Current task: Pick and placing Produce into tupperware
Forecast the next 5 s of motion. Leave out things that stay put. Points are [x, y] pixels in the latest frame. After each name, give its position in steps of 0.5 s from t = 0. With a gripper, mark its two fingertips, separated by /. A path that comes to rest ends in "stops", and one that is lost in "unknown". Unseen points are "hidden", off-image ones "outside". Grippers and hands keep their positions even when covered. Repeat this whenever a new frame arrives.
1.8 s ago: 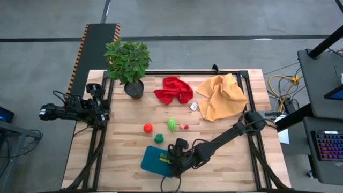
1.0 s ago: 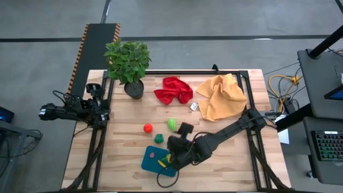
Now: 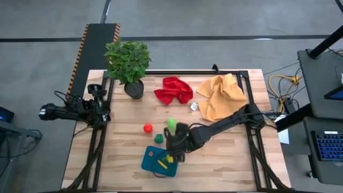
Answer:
small dark red toy vegetable: hidden hidden [186, 127] [186, 127] [186, 127] [186, 127] [186, 128] [186, 128] [184, 127] [181, 141] hidden
robot's right gripper: [174, 147]/[175, 139] [178, 148]/[177, 140] [188, 129]/[189, 123] [190, 127]/[192, 121] [186, 131]/[189, 122] [185, 130]/[187, 123] [185, 130]/[187, 125] [186, 130]/[187, 128] [184, 129]/[185, 127] [180, 144]/[180, 141] [175, 156]/[175, 153]

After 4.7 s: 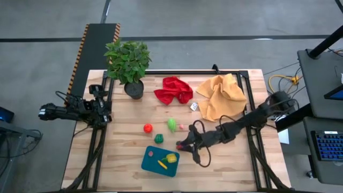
small dark red toy vegetable: [180, 147] hidden hidden hidden hidden hidden [173, 160] stops
robot's right gripper: [178, 149]/[178, 146] [172, 160]/[172, 157] [172, 159]/[172, 155] [173, 157]/[174, 152] [173, 155]/[173, 149] [174, 134]/[177, 128] [184, 142]/[187, 135] [184, 150]/[189, 137] stops

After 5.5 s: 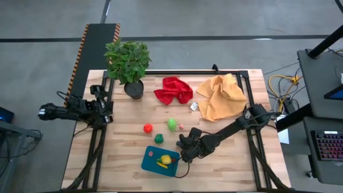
purple toy eggplant: [183, 144] [183, 144] [183, 144] [186, 141] [183, 142] [172, 150] [165, 155] [156, 155] [155, 155] [156, 157] [157, 157]
robot's right gripper: [184, 149]/[187, 138] [184, 147]/[186, 141] [185, 146]/[187, 141] [188, 143]/[189, 139] [186, 142]/[187, 138] [174, 151]/[175, 146] [167, 158]/[168, 153] [159, 157]/[160, 153] [157, 157]/[157, 153] [157, 158]/[157, 151] [150, 144]/[151, 137]

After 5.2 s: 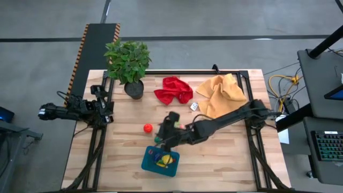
small pale pink toy vegetable: [182, 127] [182, 127] [182, 127] [182, 127] [182, 127] [182, 127] [182, 127] [182, 127] [182, 126] [181, 124] [173, 129]
robot's right gripper: [156, 133]/[158, 125] [181, 130]/[183, 124] [186, 131]/[189, 125] [180, 133]/[185, 123] [179, 131]/[184, 122] [177, 129]/[182, 121] [179, 129]/[184, 121] [179, 128]/[183, 121] [181, 126]/[182, 123] [178, 125]/[179, 123] [172, 127]/[173, 125]

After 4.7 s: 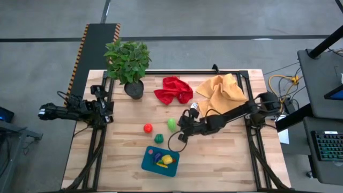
small pale pink toy vegetable: [179, 123] [169, 133] [162, 152] [161, 155] [160, 157] [159, 159] stops
robot's right gripper: [178, 124]/[179, 122] [168, 135]/[168, 133] [162, 153]/[162, 151] [160, 156]/[160, 154] [161, 157]/[162, 154] [156, 154]/[158, 147] [162, 130]/[169, 118] [165, 123]/[175, 114] [169, 122]/[180, 116] [167, 124]/[178, 119] [167, 125]/[178, 121]

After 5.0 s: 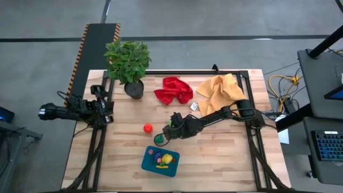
light green toy gourd: [171, 124] [171, 124] [171, 124] [170, 125] [164, 140] [160, 153] [156, 156] [154, 157] [154, 160] [154, 163] [154, 165]
robot's right gripper: [167, 125]/[178, 121] [168, 125]/[176, 122] [169, 125]/[175, 122] [167, 126]/[172, 122] [159, 145]/[163, 138] [157, 158]/[160, 151] [152, 161]/[155, 154] [152, 161]/[155, 153] [147, 151]/[151, 141] [144, 140]/[148, 130] [145, 130]/[151, 118]

